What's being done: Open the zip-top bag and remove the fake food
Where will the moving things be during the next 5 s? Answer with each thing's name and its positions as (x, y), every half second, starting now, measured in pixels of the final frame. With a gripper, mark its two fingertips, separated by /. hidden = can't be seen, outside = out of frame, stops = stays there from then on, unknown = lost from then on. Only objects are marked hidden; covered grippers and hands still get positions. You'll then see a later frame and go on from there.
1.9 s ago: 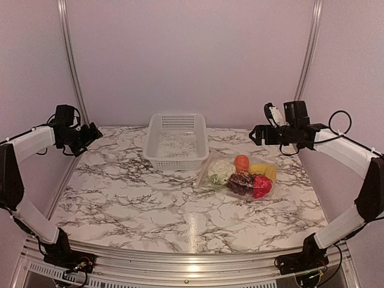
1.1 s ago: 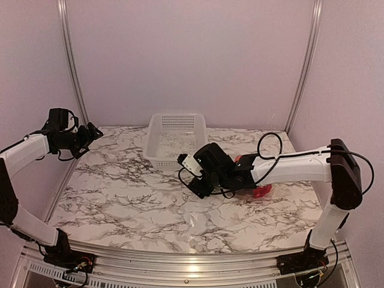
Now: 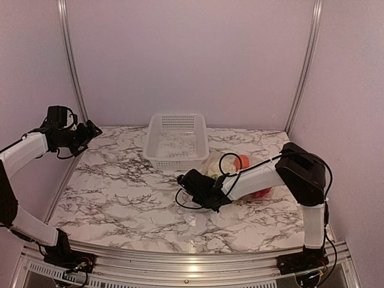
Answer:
clear zip-top bag: (237, 176) (237, 176) (240, 176) (241, 178) (206, 189) (197, 188) (184, 191) (181, 192) (182, 191) (182, 191) (185, 190)
white plastic basket: (176, 142) (176, 142) (172, 143) (169, 143) stops
white cauliflower with green leaves: (221, 172) hidden hidden (230, 172) (198, 170) (189, 173) (180, 182) (178, 184) (179, 184) (180, 183) (182, 182)
bunch of purple grapes: hidden hidden hidden (246, 191) (207, 202) (203, 203) (199, 209) stops
orange toy fruit: (242, 163) hidden hidden hidden (203, 186) (194, 193) (174, 204) (169, 206) (170, 205) stops
red bell pepper: (262, 186) (261, 186) (261, 192) (261, 197) (219, 218) stops
yellow toy vegetable: hidden (259, 169) hidden hidden hidden hidden (173, 223) (173, 223) stops
robot's left gripper: (87, 146)/(101, 131) (79, 139)/(94, 125) (94, 128)/(106, 117) (128, 130)/(138, 132) (134, 116)/(140, 134) (151, 111)/(155, 136) (184, 115)/(187, 141) (197, 127)/(198, 145) (199, 132)/(199, 144) (201, 138)/(201, 144) (192, 144)/(192, 148)
robot's right gripper: (204, 189)/(207, 183) (213, 178)/(213, 178) (228, 166)/(228, 166) (232, 164)/(232, 164) (190, 156)/(190, 156) (190, 151)/(190, 151) (196, 150)/(196, 150) (200, 152)/(200, 152) (200, 150)/(200, 150) (200, 150)/(200, 150) (205, 148)/(205, 148)

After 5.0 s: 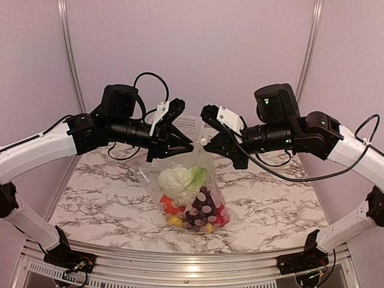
clear zip-top bag: (185, 190) (188, 184) (189, 184) (189, 184) (190, 183) (192, 181) (190, 176) (185, 168) (191, 181) stops
white cauliflower with green leaves: (182, 182) (188, 182) (188, 182) (187, 182) (188, 181) (192, 179) (194, 174) (191, 166) (194, 184) stops
bunch of purple grapes: (200, 208) (210, 201) (210, 200) (210, 200) (209, 201) (208, 201) (202, 198) (190, 189) (185, 202) stops
orange toy fruit: (172, 204) (180, 202) (181, 202) (181, 202) (181, 201) (181, 197) (177, 188) (167, 174) (172, 186) stops
red bell pepper: (219, 215) (227, 204) (227, 202) (227, 202) (227, 203) (224, 207) (217, 204) (202, 196) hidden hidden hidden
yellow toy vegetable: (175, 221) (187, 216) (188, 216) (188, 216) (187, 215) (183, 211) (177, 203) (163, 188) (161, 193) stops
yellow toy vegetable: (207, 227) (219, 216) (220, 214) (220, 214) (218, 215) (213, 218) (212, 218) hidden hidden hidden hidden
robot's left gripper: (192, 144)/(192, 148) (182, 135)/(183, 146) (206, 133)/(207, 144) (208, 138)/(209, 141) (199, 141)/(200, 143) (171, 146)/(172, 148) (145, 147)/(145, 149) (152, 128)/(152, 130) (156, 149)/(156, 151) (156, 150)/(157, 151) (155, 145)/(157, 151)
robot's right gripper: (205, 148)/(205, 148) (210, 146)/(210, 146) (206, 146)/(206, 146) (205, 146)/(205, 146) (206, 146)/(206, 146) (217, 147)/(217, 147) (226, 149)/(226, 149) (217, 150)/(217, 150) (205, 156)/(211, 139) (183, 160)/(187, 148) (187, 155)/(187, 155)

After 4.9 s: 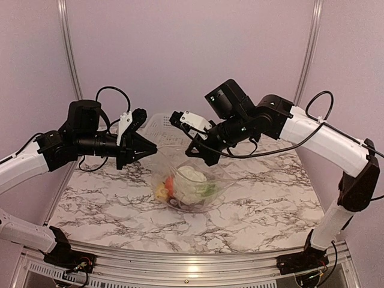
clear zip-top bag: (191, 180) (202, 178) (243, 156) (253, 160) (231, 173) (224, 181) (226, 182) (228, 182) stops
white cauliflower with green leaves: (193, 184) (206, 186) (243, 168) (248, 170) (222, 181) (211, 188) stops
bunch of purple grapes: (185, 202) (191, 198) (230, 176) (262, 179) (243, 184) (234, 188) (234, 188) (236, 188) (239, 188) stops
orange toy fruit: (172, 186) (178, 186) hidden (256, 159) (235, 167) (225, 170) (224, 171) (225, 171) (230, 169) (230, 169) (226, 171)
red bell pepper: hidden hidden hidden (272, 174) (256, 180) (248, 182) (248, 182) (249, 182) (253, 182) stops
yellow toy vegetable: (161, 192) (173, 186) (220, 161) hidden (239, 164) (239, 166) (239, 166) stops
robot's left gripper: (156, 148)/(156, 150) (138, 127)/(155, 138) (122, 131)/(144, 129) (135, 140)/(157, 135) (153, 158)/(167, 151) (189, 183)/(194, 180) (200, 188)/(206, 185) (198, 190)/(212, 181) (202, 189)/(217, 181) (206, 187)/(213, 185) (204, 178)/(210, 175)
robot's right gripper: (187, 155)/(187, 155) (203, 145)/(203, 145) (256, 115)/(256, 115) (242, 129)/(242, 129) (198, 142)/(198, 142) (194, 159)/(194, 159) (198, 164)/(198, 164) (200, 164)/(200, 164) (201, 165)/(201, 165) stops

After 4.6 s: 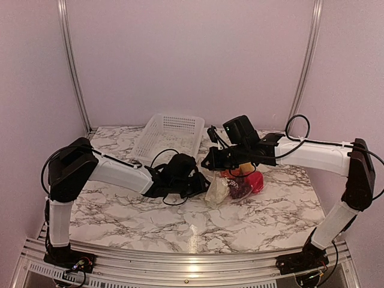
white cauliflower with green leaves: (216, 190) (213, 187) (209, 185) (208, 187) (209, 187) (211, 188) (214, 188) (218, 186) (213, 185) (208, 178) (201, 160)
orange toy fruit: (230, 169) (225, 172) (220, 175) (220, 178) (220, 178) (220, 178) (220, 178) hidden hidden (225, 178) (225, 178)
yellow toy vegetable: (244, 167) (240, 168) (236, 169) hidden hidden hidden hidden hidden hidden hidden hidden
robot's left gripper: (204, 188)/(210, 186) (202, 174)/(208, 172) (191, 179)/(194, 178) (198, 181)/(209, 177) (194, 192)/(209, 186) (192, 195)/(213, 185) (201, 190)/(213, 183) (209, 183)/(218, 179) (205, 185)/(206, 184) (205, 179)/(206, 179) (192, 157)/(193, 157)
robot's right gripper: (202, 164)/(202, 164) (206, 163)/(206, 163) (218, 163)/(218, 163) (215, 168)/(215, 168) (215, 168)/(215, 168) (215, 169)/(215, 169) (215, 171)/(215, 171) (216, 170)/(216, 170) (219, 168)/(219, 168) stops

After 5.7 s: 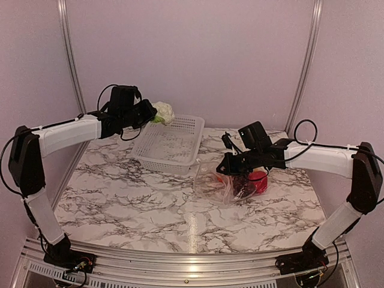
clear zip-top bag: (230, 182) (230, 182) (230, 182) (227, 185) (222, 191) (214, 190) (214, 190) (214, 192) (211, 192) (211, 196) (214, 198)
white cauliflower with green leaves: (162, 113) (165, 127) (172, 139) (181, 141) (185, 140) stops
bunch of purple grapes: (243, 186) (243, 186) (243, 186) (241, 187) (238, 189) (231, 191) (231, 191) (229, 193) (221, 199) (216, 204) (217, 205)
orange toy fruit: (224, 178) (224, 178) (224, 178) (221, 180) (215, 183) (211, 185) (211, 185) (209, 185) (207, 187) (209, 188) (211, 190)
red bell pepper: (257, 182) (257, 182) (257, 182) (255, 182) (251, 183) (246, 185) (245, 185) (244, 186) (238, 191) (237, 203) (239, 209)
yellow toy vegetable: hidden hidden hidden hidden hidden (220, 172) (220, 172) (219, 173) (220, 175) (225, 180) (227, 183)
yellow toy vegetable: (256, 170) (256, 170) (256, 170) hidden hidden (234, 171) (234, 171) (233, 171) (230, 173) (233, 180) (237, 185)
robot's left gripper: (155, 112)/(156, 111) (161, 128)/(162, 127) (160, 131)/(173, 130) (153, 129)/(169, 125) (152, 172)/(168, 169) (143, 181)/(158, 176) (160, 193)/(173, 194) (180, 203)/(190, 205) (179, 196)/(188, 195) (174, 204)/(184, 203) (195, 206)/(203, 207)
robot's right gripper: (217, 170)/(217, 170) (215, 170)/(215, 170) (213, 170)/(213, 170) (214, 169)/(214, 169) (196, 183)/(196, 183) (202, 157)/(211, 158) (243, 152)/(253, 156) (237, 171)/(242, 172) (233, 179)/(233, 179) (237, 188)/(237, 188) (237, 197)/(237, 197)

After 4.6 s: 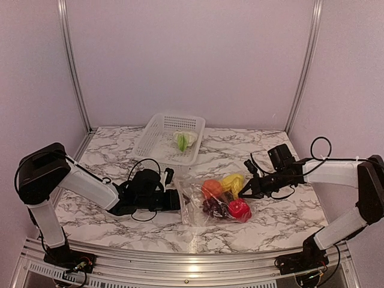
clear zip-top bag: (214, 199) (214, 198) (214, 197) (214, 197) (223, 198) (217, 200) (221, 199) (225, 198) (225, 199) (219, 201) (215, 201)
bunch of purple grapes: (218, 206) (217, 205) (217, 205) (217, 205) (218, 205) (217, 205) (218, 204) (219, 204) (216, 204) (203, 207) (176, 177)
orange toy fruit: (212, 190) (211, 190) (210, 190) (210, 190) (212, 189) (209, 190) (210, 189) (211, 189) (208, 189) (200, 192) (202, 194)
yellow toy vegetable: (228, 183) (226, 183) (226, 184) (226, 184) (227, 183) (225, 184) (226, 183) (226, 183) (224, 184) (220, 188) (221, 189)
robot's left gripper: (180, 202)/(189, 201) (195, 204)/(201, 205) (159, 193)/(166, 194) (188, 195)/(188, 195) (204, 199)/(205, 199) (189, 215)/(194, 216) (207, 200)/(218, 205) (197, 206)/(208, 212) (212, 203)/(214, 205) (189, 204)/(191, 205) (167, 175)/(168, 176)

